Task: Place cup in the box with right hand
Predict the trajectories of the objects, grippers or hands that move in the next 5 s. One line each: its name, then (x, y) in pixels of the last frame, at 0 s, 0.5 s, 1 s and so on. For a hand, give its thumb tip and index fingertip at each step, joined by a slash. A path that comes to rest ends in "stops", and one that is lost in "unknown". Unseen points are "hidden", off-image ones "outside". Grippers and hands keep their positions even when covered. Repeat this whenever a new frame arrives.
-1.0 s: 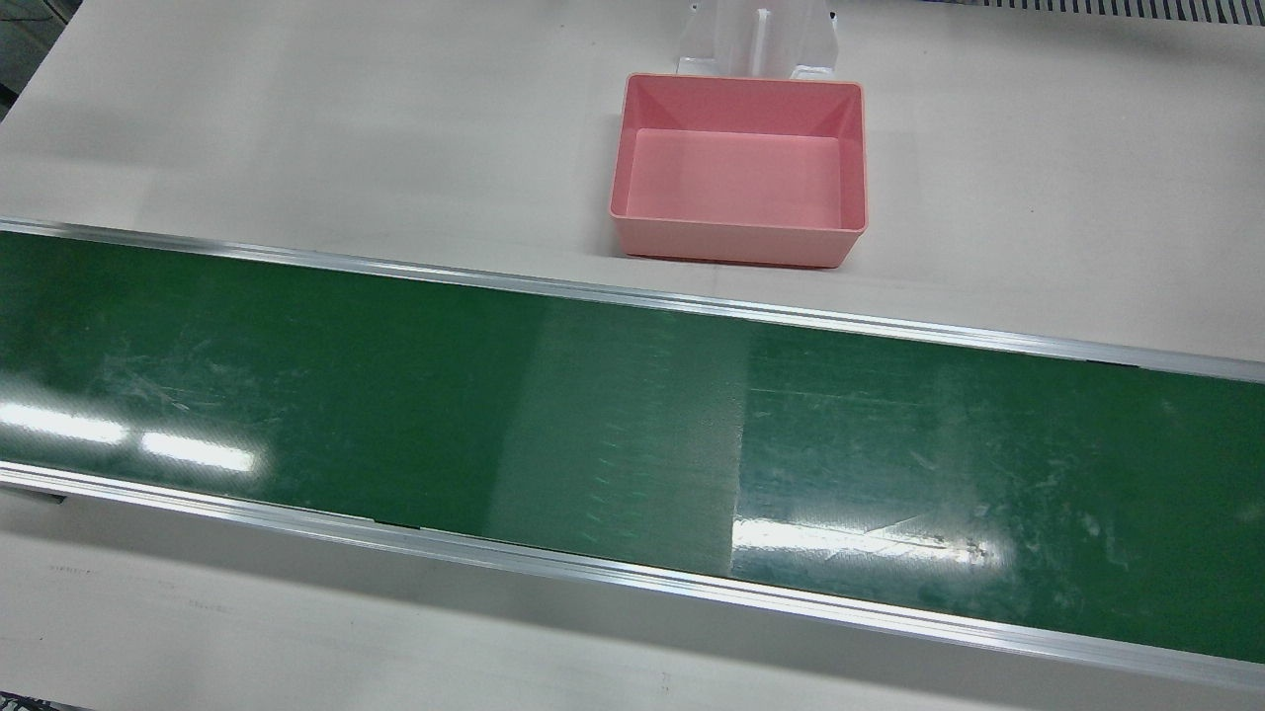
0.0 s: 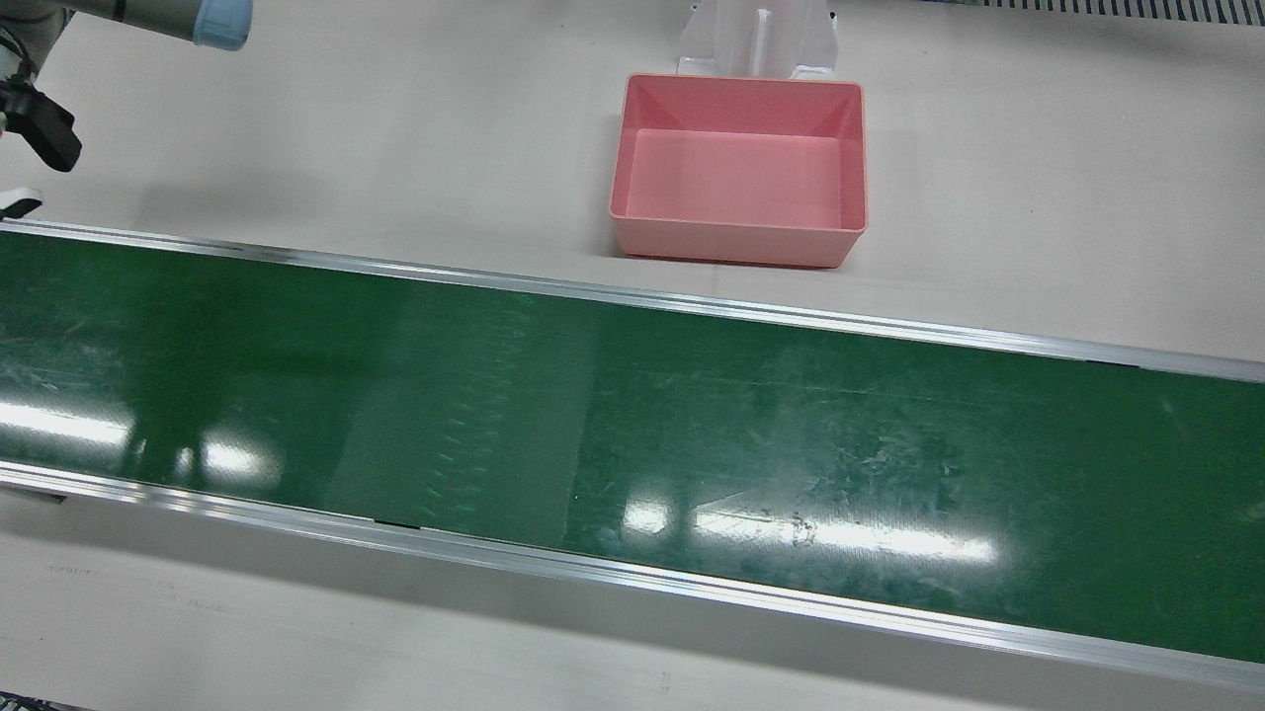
light blue cup: hidden hidden (1242, 519) (1176, 500) (1106, 481) (1009, 467) (911, 453) (815, 438) (720, 425) (627, 412) (534, 399)
five-fingered robot hand: (39, 196)/(0, 346) (226, 245)/(124, 412) (364, 282)/(222, 460) (399, 292)/(267, 473) (428, 300)/(304, 484) (425, 301)/(300, 483) (422, 303)/(296, 483) (420, 307)/(295, 485) (426, 308)/(305, 485) (439, 308)/(322, 485) (452, 308)/(339, 484)

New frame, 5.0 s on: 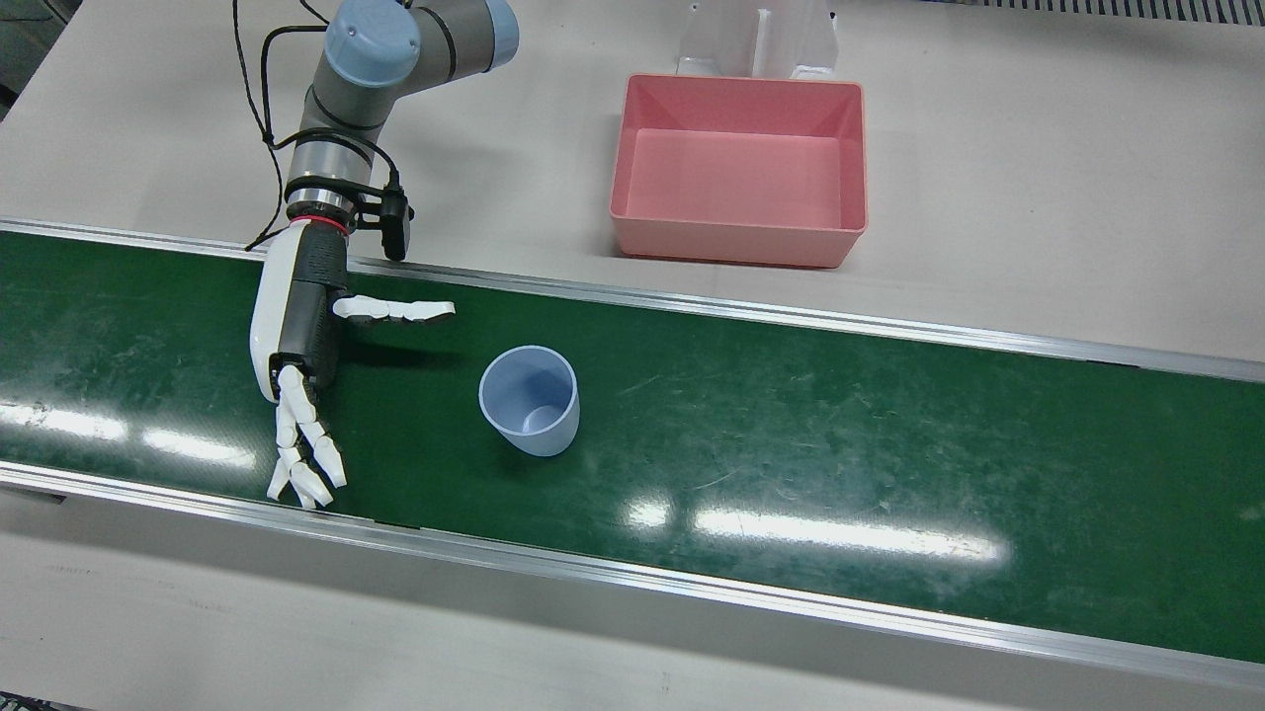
light blue cup: (530, 399) (461, 386) (393, 373) (379, 322) (456, 205) (533, 88) (656, 54) (683, 99) (680, 156) (678, 192) (678, 192)
five-fingered robot hand: (453, 308)/(340, 484) (442, 325)/(352, 472) (432, 343)/(364, 460) (451, 307)/(405, 408) (521, 181)/(495, 287) (591, 55)/(585, 166) (696, 22)/(699, 121) (708, 59)/(694, 138) (691, 106)/(655, 167) (680, 134)/(630, 184) outside

